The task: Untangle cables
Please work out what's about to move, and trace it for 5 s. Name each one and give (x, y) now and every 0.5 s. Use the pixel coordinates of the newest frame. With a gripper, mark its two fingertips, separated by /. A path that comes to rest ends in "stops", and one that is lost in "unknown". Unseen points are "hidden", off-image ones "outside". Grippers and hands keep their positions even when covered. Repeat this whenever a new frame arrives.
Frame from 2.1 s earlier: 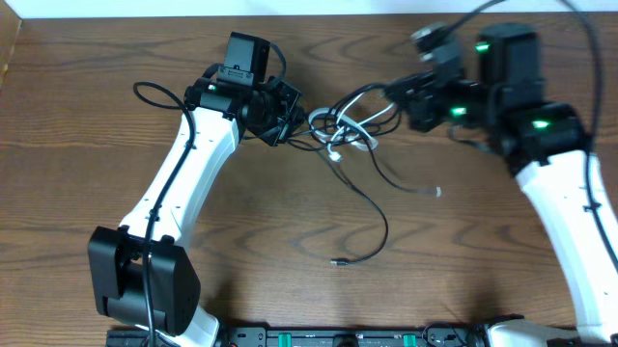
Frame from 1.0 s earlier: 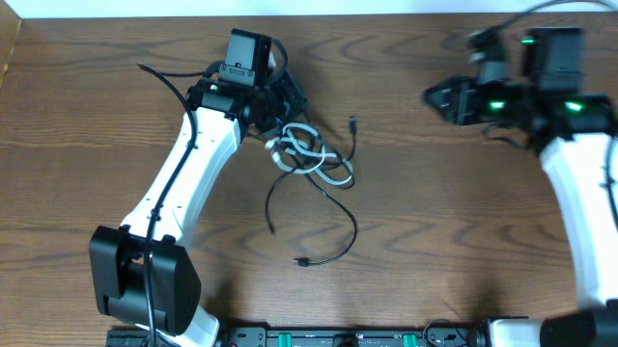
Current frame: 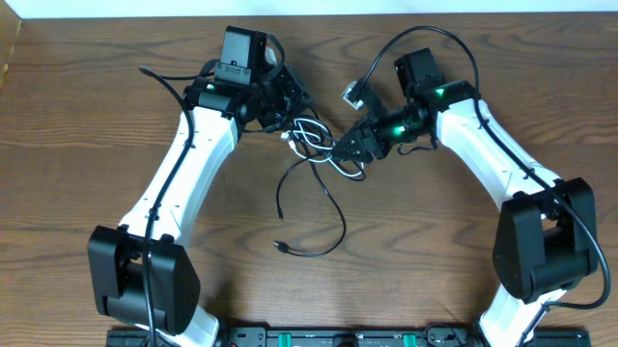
white cable: (321, 147) (319, 147) (317, 147) (313, 142) (341, 140) (371, 147) (405, 162) (411, 165) stops
black cable 1: (320, 174) (320, 174) (319, 174) (323, 169) (360, 153) (384, 156) (400, 169) (406, 173) (408, 173) (417, 175) (416, 175)
black cable 2: (310, 158) (310, 159) (308, 159) (309, 157) (335, 156) (361, 163) (388, 175) (393, 177) stops
robot's left gripper: (310, 100)/(311, 99) (310, 102)/(311, 101) (310, 103)/(311, 101) (308, 104)/(310, 103) (279, 122)/(283, 119) (268, 125)/(282, 113) (277, 126)/(296, 115) (322, 121)/(344, 116) (362, 129)/(383, 128) (388, 144)/(412, 147) (396, 145)/(419, 150)
robot's right gripper: (332, 153)/(340, 144) (341, 151)/(350, 145) (340, 160)/(346, 157) (355, 151)/(355, 151) (453, 95)/(453, 95) (494, 107)/(494, 107) (475, 123)/(475, 123) (465, 130)/(494, 139) (457, 128)/(491, 138) (525, 143)/(570, 168) (519, 142)/(562, 167)

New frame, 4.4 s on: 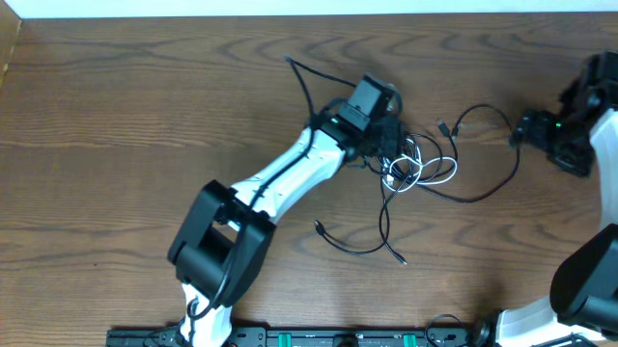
white cable: (412, 165) (412, 166) (411, 167) (401, 144) (396, 149) (390, 141) (405, 132) (381, 127) (329, 139) (337, 134) (337, 137)
black cable 1: (417, 175) (416, 175) (415, 174) (404, 166) (398, 161) (393, 158) (395, 153) (386, 151) (364, 164) (359, 169) (358, 169)
black cable 2: (395, 177) (396, 177) (396, 177) (390, 157) (383, 154) (375, 149) (390, 132) (384, 130) (330, 144) stops
robot's left gripper: (382, 139)/(405, 140) (397, 143)/(421, 148) (397, 159)/(400, 160) (381, 124)/(382, 125) (385, 127)/(386, 128) (380, 124)/(382, 124) (353, 121)/(354, 121) (300, 100)/(302, 100) (310, 111)/(311, 111) (330, 96)/(332, 96) (333, 97)/(335, 96)
robot's right gripper: (510, 140)/(554, 161) (523, 142)/(566, 169) (505, 140)/(549, 163) (442, 122)/(471, 128) (408, 112)/(423, 106) (403, 112)/(403, 112) (478, 126)/(478, 126) (513, 137)/(513, 137) (451, 124)/(481, 127) (374, 118)/(392, 110) (343, 135)/(359, 136)

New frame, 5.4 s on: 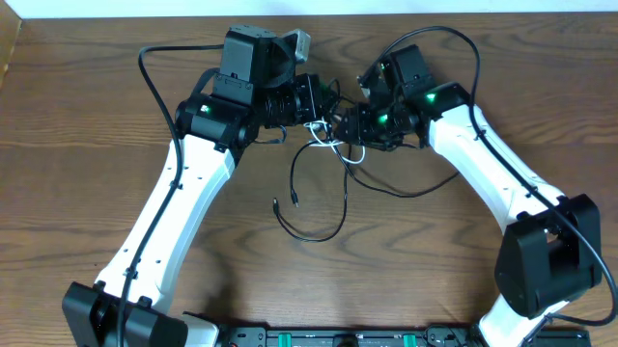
white cable: (334, 139) (331, 146) (348, 138) (359, 141) (362, 145) (333, 162) (327, 142) stops
black cable 1: (358, 169) (358, 170) (360, 170) (365, 170) (370, 174) (364, 178) (361, 173) stops
black cable 2: (328, 140) (334, 144) (352, 143) (379, 146) (440, 154) (399, 191) (385, 175) (381, 173) stops
robot's left gripper: (333, 97)/(335, 96) (333, 97)/(335, 97) (319, 98)/(321, 97) (287, 127)/(289, 126) (282, 144)/(284, 144) (287, 134)/(288, 134) (313, 101)/(314, 101) stops
robot's right gripper: (335, 133)/(352, 136) (335, 140)/(346, 143) (371, 143)/(371, 143) (434, 137)/(434, 137) (533, 110)/(533, 110) (523, 112)/(536, 119) (427, 102)/(455, 98) (352, 112)/(374, 103) (319, 127)/(329, 117) (307, 127)/(316, 116) (311, 123)/(312, 123)

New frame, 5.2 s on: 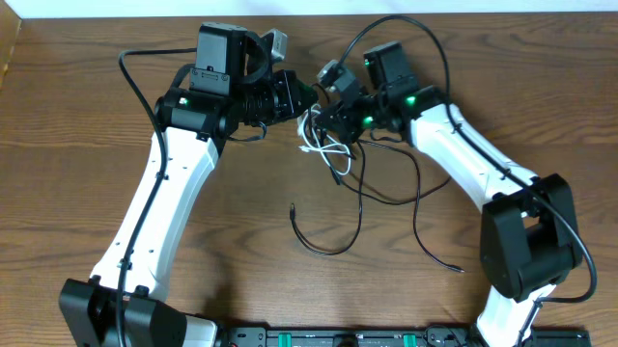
white cable: (323, 139) (311, 146) (308, 144) (330, 134) (329, 134) (329, 135) (329, 138) (331, 138) (346, 133) (359, 126) (364, 124)
black cable 1: (358, 173) (356, 172) (351, 172) (355, 167) (355, 167) (355, 167) (349, 166) (346, 164) (359, 159) (366, 151) (371, 148)
black cable 2: (380, 172) (372, 167) (369, 164) (381, 164) (380, 162) (381, 162) (381, 166) (383, 170) (396, 169) (407, 168) (410, 171)
robot's left gripper: (314, 96)/(315, 96) (291, 106)/(293, 106) (297, 101)/(298, 100) (327, 85)/(328, 84) (330, 86)/(331, 85) (329, 86)/(330, 85) (279, 99)/(290, 95) (274, 109)/(296, 102) (313, 104)/(331, 108) (308, 110)/(332, 110) (317, 98)/(340, 103)
robot's right gripper: (320, 120)/(320, 120) (388, 71)/(388, 71) (396, 88)/(402, 83) (338, 114)/(351, 103) (320, 116)/(330, 107) (318, 106)/(318, 106) (330, 117)/(330, 117) (343, 110)/(343, 110) (348, 108)/(348, 108) (371, 97)/(371, 97) (379, 94)/(379, 94)

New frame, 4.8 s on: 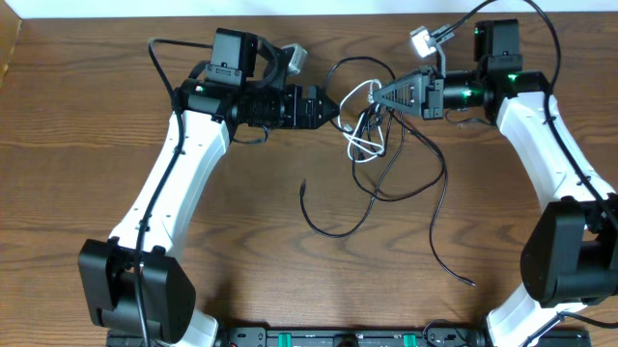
white cable: (363, 124) (367, 124) (368, 124) (369, 124) (370, 124) (375, 122) (386, 114) (372, 119) (358, 124) (352, 112) (347, 95)
black cable 1: (370, 147) (374, 148) (376, 149) (378, 150) (379, 151) (381, 152) (385, 150) (379, 154) (373, 158) (366, 150) (358, 139)
black cable 2: (410, 171) (410, 171) (410, 171) (410, 171) (412, 172) (419, 176) (415, 181) (401, 182) (387, 184) (381, 172) (377, 157)
robot's left gripper: (308, 110)/(338, 111) (317, 93)/(331, 99) (313, 115)/(336, 117) (337, 129)/(357, 130) (351, 134)/(374, 137) (349, 129)/(372, 130) (354, 134)/(357, 134) (338, 137)/(340, 137) (336, 146)/(337, 146) (351, 109)/(353, 109) (351, 87)/(352, 86)
robot's right gripper: (376, 95)/(376, 95) (379, 94)/(379, 94) (379, 94)/(379, 94) (381, 94)/(381, 94) (380, 98)/(380, 98) (382, 96)/(382, 96) (428, 80)/(428, 80) (458, 80)/(458, 80) (507, 83)/(507, 83) (421, 101)/(432, 99) (368, 123)/(382, 112)

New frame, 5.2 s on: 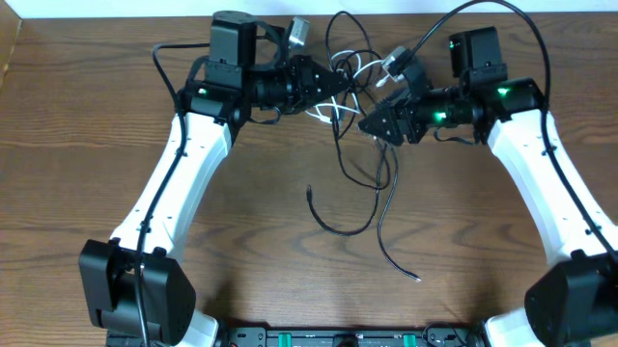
white cable: (346, 88) (342, 93) (356, 97) (395, 98) (427, 114) (421, 123) (409, 128) (404, 130) stops
black cable 1: (355, 135) (351, 138) (354, 145) (367, 159) (392, 165) stops
black cable 2: (376, 151) (373, 154) (380, 162) (402, 175) (421, 185) stops
robot's left gripper: (346, 85)/(347, 84) (349, 87)/(350, 86) (350, 90)/(352, 87) (333, 92)/(336, 89) (329, 92)/(332, 91) (326, 106)/(331, 104) (318, 104)/(324, 102) (313, 108)/(322, 106) stops
robot's right gripper: (360, 124)/(374, 108) (346, 124)/(356, 101) (359, 99)/(359, 99) (432, 98)/(432, 98) (487, 113)/(487, 113) (434, 93)/(434, 93) (486, 22)/(486, 22) (449, 66)/(459, 67) (406, 119)/(426, 124) (388, 137)/(410, 125) (386, 152)/(400, 140)

